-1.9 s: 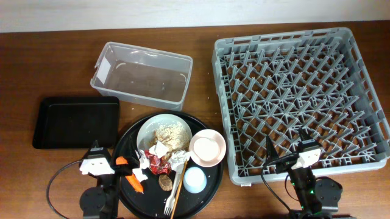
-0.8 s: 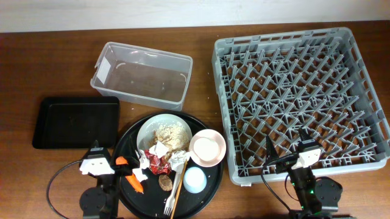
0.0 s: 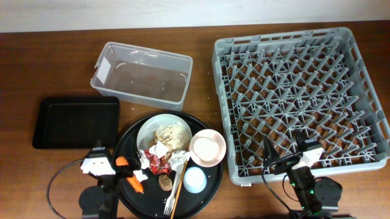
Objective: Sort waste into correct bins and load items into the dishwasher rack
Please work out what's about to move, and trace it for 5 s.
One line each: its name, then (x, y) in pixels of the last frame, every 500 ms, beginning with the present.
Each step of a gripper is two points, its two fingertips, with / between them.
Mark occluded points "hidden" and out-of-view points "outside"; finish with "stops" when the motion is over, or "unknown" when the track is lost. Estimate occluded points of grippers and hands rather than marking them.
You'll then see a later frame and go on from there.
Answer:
red wrapper: (157, 163) (157, 163) (157, 163) (157, 163) (158, 165) (159, 132) (169, 102) (169, 95) (165, 93) (165, 92) (163, 90)
crumpled white tissue: (158, 149) (158, 149) (158, 149) (158, 149) hidden hidden hidden hidden (144, 85) hidden hidden
crumpled white tissue: (141, 166) (141, 166) (141, 166) (141, 166) (141, 166) (143, 166) (143, 166) (144, 167) (145, 168) (147, 130) (159, 108)
robot's left gripper: (100, 142)/(132, 139) (105, 154)/(136, 151) (113, 150)/(143, 143) (139, 144)/(168, 144) (155, 158)/(171, 159) (158, 137)/(158, 137) (162, 75)/(166, 75) (128, 128)/(159, 132) (145, 163)/(155, 163) (148, 116)/(148, 116) (152, 77)/(173, 76)
robot's right gripper: (266, 137)/(294, 130) (267, 151)/(295, 148) (261, 154)/(287, 163) (277, 147)/(304, 161) (275, 148)/(303, 162) (275, 150)/(303, 165) stops

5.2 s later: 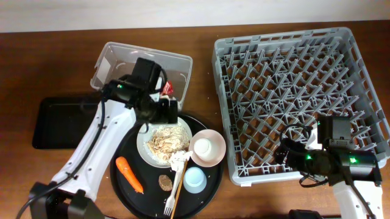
crumpled white tissue: (179, 160) (179, 160) (177, 159) hidden hidden (172, 75) stops
white cup: (205, 148) (205, 148) (205, 148) (205, 148) (205, 148) (205, 148) hidden hidden hidden hidden (353, 124)
robot's left gripper: (146, 117)/(175, 116) (162, 167)/(183, 167) (173, 164)/(176, 164) (169, 130)/(169, 130) (156, 77)/(163, 76) (116, 134)/(149, 130) (106, 159)/(135, 147) stops
robot's right gripper: (275, 153)/(304, 167) (275, 153)/(304, 168) (275, 154)/(304, 168) (275, 154)/(304, 168) (275, 154)/(304, 168) (266, 142)/(296, 146) (199, 151)/(226, 135) (194, 149)/(219, 141) (201, 148)/(217, 144) (239, 120)/(262, 120) (361, 110)/(381, 125)

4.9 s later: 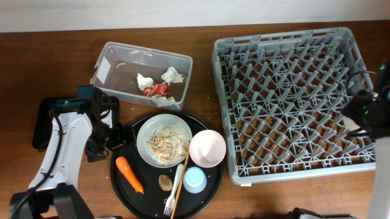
white cup: (353, 122) (349, 131) hidden (349, 133) (349, 133) (349, 133) (349, 133) (349, 133) hidden (349, 133) (350, 133)
light blue cup: (194, 179) (194, 179) (194, 179) (194, 179) hidden (337, 88) (356, 96) (353, 100) stops
pink bowl: (207, 148) (207, 148) (207, 148) (207, 148) hidden (207, 142) (207, 142) (207, 142) (207, 142) (212, 132) (225, 106)
robot's right gripper: (354, 108)/(375, 122) (348, 116)/(366, 129) (263, 116)/(296, 114) (182, 187)/(205, 167) (198, 149)/(215, 139) (339, 81)/(358, 89) (353, 88)/(368, 98) (336, 81)/(367, 98) (207, 134)/(227, 117) (209, 141)/(217, 133) (226, 104)/(226, 104)

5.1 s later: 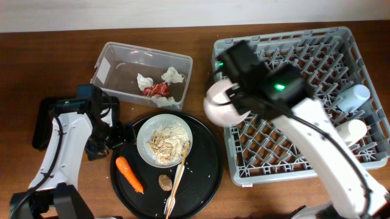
pink bowl: (227, 103) (361, 51) (349, 53) (326, 59) (304, 65) stops
wooden chopstick: (177, 181) (177, 181) (177, 181) (177, 181) (177, 181) (177, 181) (177, 181) (181, 178) (210, 162) (240, 145) (255, 137)
grey plate: (165, 141) (165, 141) (165, 141) (165, 141) (165, 141) (165, 141) (165, 141) (164, 141) (156, 143) (149, 146) (145, 147)
rice and food scraps: (168, 145) (168, 145) (168, 145) (168, 145) (168, 145) (168, 145) (168, 145) (167, 145) (160, 146) (154, 147) (151, 148)
robot's right gripper: (249, 89)/(249, 89) (375, 51)/(376, 51) (349, 61)/(349, 61) (323, 74)/(326, 74) (308, 75)/(323, 80) (270, 135)/(287, 138) (178, 185)/(196, 184) (172, 177)/(184, 177) (183, 175)/(183, 175) (259, 128)/(260, 127) (248, 129)/(252, 128)

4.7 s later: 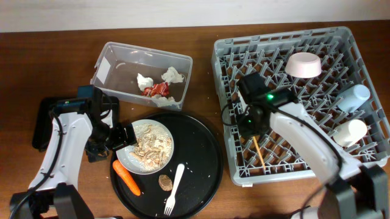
grey plate: (145, 147) (145, 147) (145, 147) (144, 147) (145, 150) (145, 154) (139, 151) (125, 139) (110, 127) (99, 117) (94, 108)
rice and food scraps: (151, 148) (151, 148) (150, 149) (149, 150) (149, 153) (149, 157) (143, 155) (129, 143) (114, 132) (102, 125) (95, 124)
orange carrot: (126, 177) (126, 177) (126, 177) (126, 177) (128, 181) (131, 185) (133, 188) (134, 187) stops
white plastic fork: (174, 190) (174, 190) (174, 190) (174, 190) (177, 188) (180, 187) stops
robot's left gripper: (108, 157)/(137, 145) (108, 158)/(137, 145) (141, 145)/(170, 145) (167, 158)/(178, 162) (170, 164)/(170, 164) (169, 167)/(176, 169) (170, 167)/(171, 167) (162, 157)/(162, 157) (150, 134)/(150, 134) (123, 110)/(123, 110) (114, 100)/(114, 100)
robot's right gripper: (251, 129)/(251, 129) (248, 125)/(267, 120) (309, 122)/(344, 136) (306, 125)/(340, 138) stops

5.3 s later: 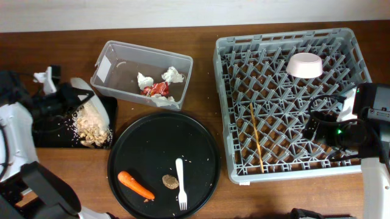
grey plate: (91, 103) (98, 105) (140, 127) (156, 138) (171, 149) (171, 149) (178, 138) (190, 122) hidden hidden (258, 76)
robot's left gripper: (94, 93)/(94, 93) (64, 86)/(64, 86) (147, 124)/(147, 124) (184, 153)/(194, 155) (116, 151)/(145, 143) (101, 161)/(130, 146) (101, 161)/(130, 146) (101, 160)/(130, 146) (101, 160)/(130, 145) (101, 159)/(130, 144) (106, 172)/(134, 156)
robot's right gripper: (306, 128)/(340, 141) (306, 128)/(341, 142) (306, 129)/(340, 142) (306, 130)/(340, 143) (264, 137)/(295, 137) (187, 155)/(213, 148) (196, 150)/(198, 149) (299, 88)/(300, 88) (320, 77)/(320, 77) (261, 88)/(277, 88) (275, 107)/(311, 112)

